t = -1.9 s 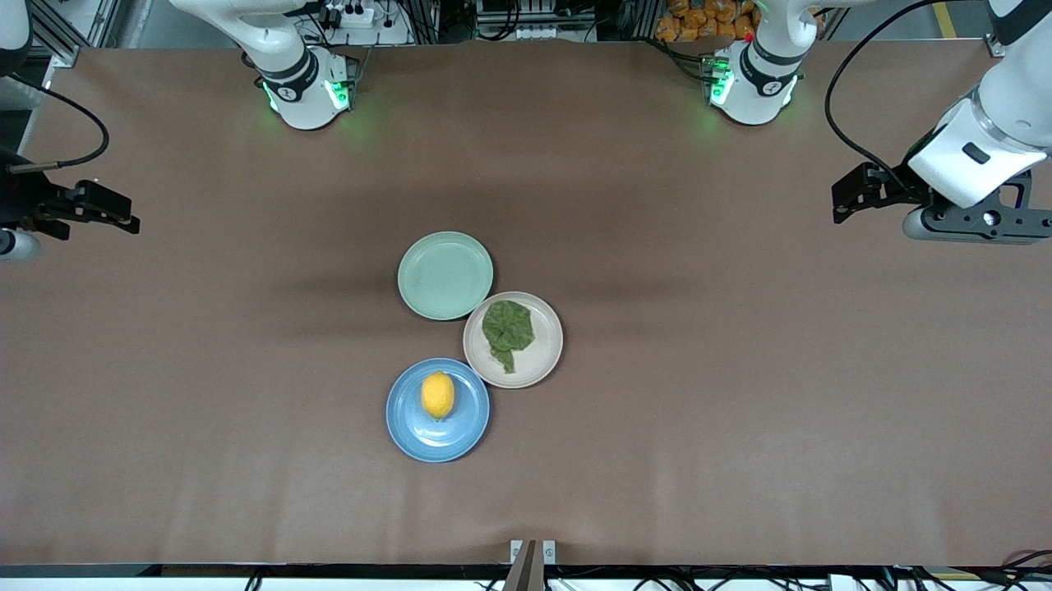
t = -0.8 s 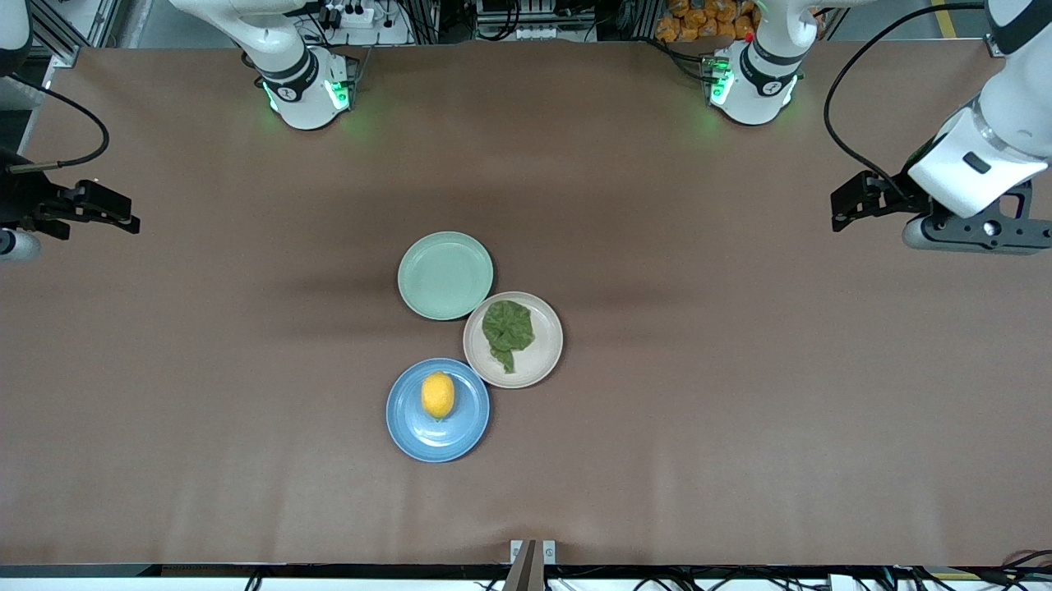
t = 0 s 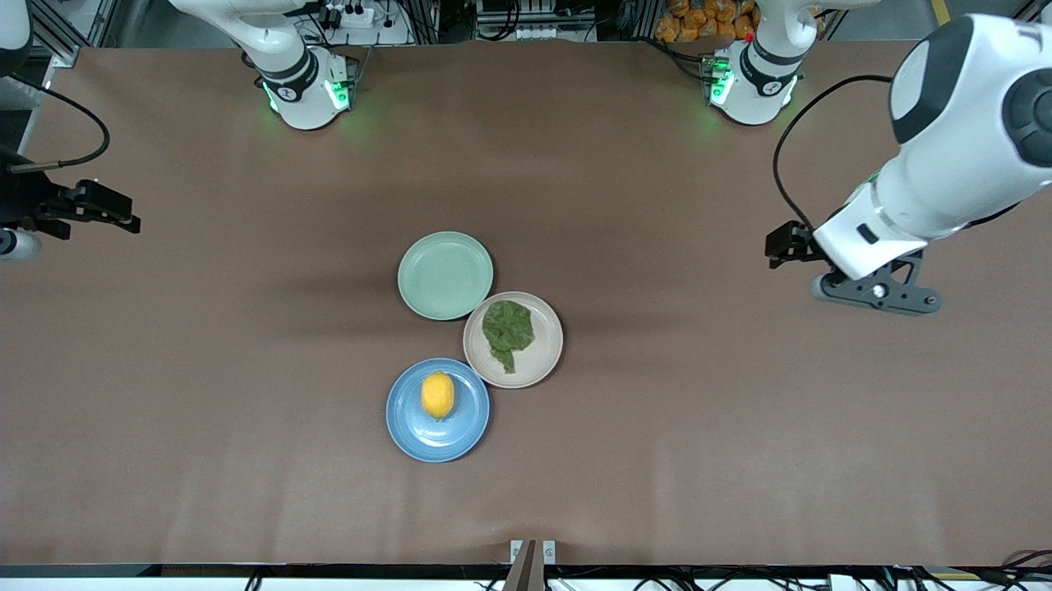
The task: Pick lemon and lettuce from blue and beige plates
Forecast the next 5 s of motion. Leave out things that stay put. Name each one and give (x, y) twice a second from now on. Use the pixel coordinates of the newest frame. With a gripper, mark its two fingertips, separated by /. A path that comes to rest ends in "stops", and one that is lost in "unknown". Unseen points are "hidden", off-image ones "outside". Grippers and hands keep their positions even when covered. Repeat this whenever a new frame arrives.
robot's left gripper: (773, 264)/(835, 275) (721, 288)/(779, 300) (661, 305)/(714, 312) (628, 324)/(678, 330) (604, 334)/(654, 338) (560, 349)/(606, 350) (535, 350)/(580, 351) (515, 347)/(559, 349) (501, 339)/(544, 343) (490, 334)/(532, 339) (484, 335)/(525, 341)
robot's right gripper: (73, 233)/(136, 227) (74, 233)/(138, 227) (78, 233)/(142, 226) (112, 238)/(176, 230) (194, 275)/(253, 268) (254, 306)/(308, 299) (311, 335)/(361, 328) (359, 352)/(406, 347) (390, 374)/(436, 373) (404, 384)/(447, 385) (412, 391)/(455, 392)

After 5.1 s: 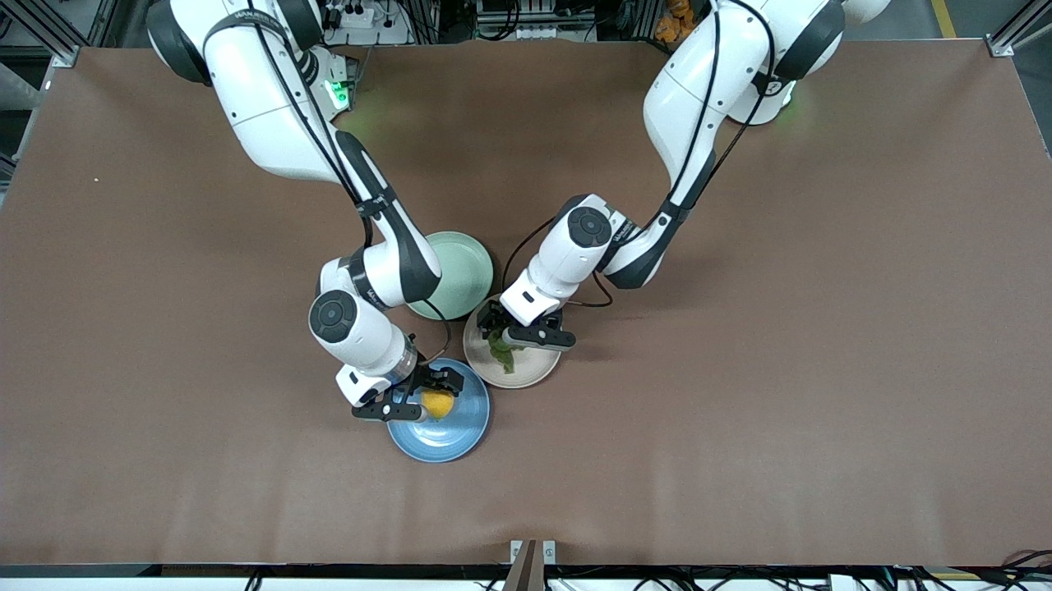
yellow lemon: (437, 394) (437, 394) (437, 394) (430, 393) (422, 392) (411, 391) (384, 391) (346, 387) (301, 365) (271, 345) (254, 332)
green lettuce leaf: (508, 332) (508, 332) (506, 332) (501, 333) (495, 334) (490, 336) (496, 343) (514, 345) (549, 351) (603, 359) (644, 366)
robot's left gripper: (484, 336)/(525, 341) (483, 336)/(523, 342) (481, 335)/(521, 342) (480, 333)/(520, 340) (490, 339)/(508, 342) (497, 343)/(498, 343) (500, 351)/(501, 351) (517, 351)/(518, 351) (549, 357)/(550, 357) (603, 366)/(604, 366) (648, 376)/(649, 376)
robot's right gripper: (414, 392)/(456, 393) (417, 394)/(459, 396) (422, 398)/(458, 399) (428, 399)/(455, 401) (424, 393)/(452, 394) (402, 390)/(431, 392) (374, 393)/(403, 392) (337, 390)/(366, 389) (289, 370)/(318, 366) (260, 349)/(289, 344) (242, 337)/(270, 334)

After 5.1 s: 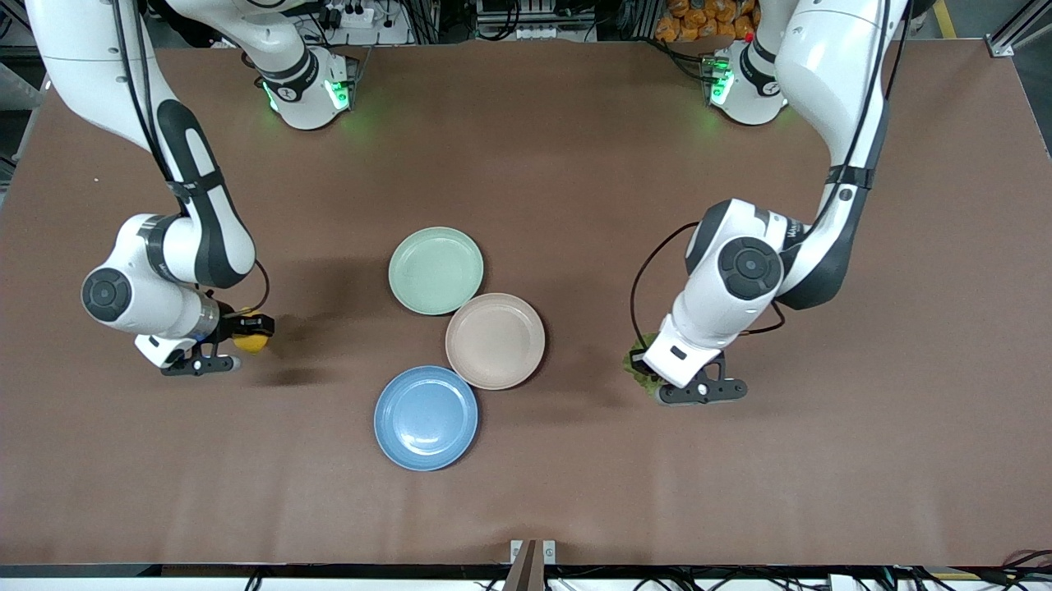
green lettuce leaf: (651, 368) (688, 364) (725, 360) (747, 365) (742, 376) stops
robot's left gripper: (654, 376)/(655, 376) (689, 380)/(690, 380) (728, 380)/(729, 380) (772, 377)/(773, 377) (760, 369)/(788, 368) (763, 348)/(812, 345) (780, 315)/(830, 312) (804, 301)/(859, 297) (821, 271)/(881, 268) (835, 246)/(901, 246) (855, 217)/(925, 217)
robot's right gripper: (240, 334)/(268, 332) (241, 328)/(269, 326) (249, 330)/(276, 328) (246, 331)/(281, 328) (234, 331)/(276, 327) (212, 325)/(256, 321) (175, 310)/(221, 307) (129, 290)/(179, 286) (106, 273)/(163, 271) (65, 252)/(128, 251) (53, 236)/(118, 235)

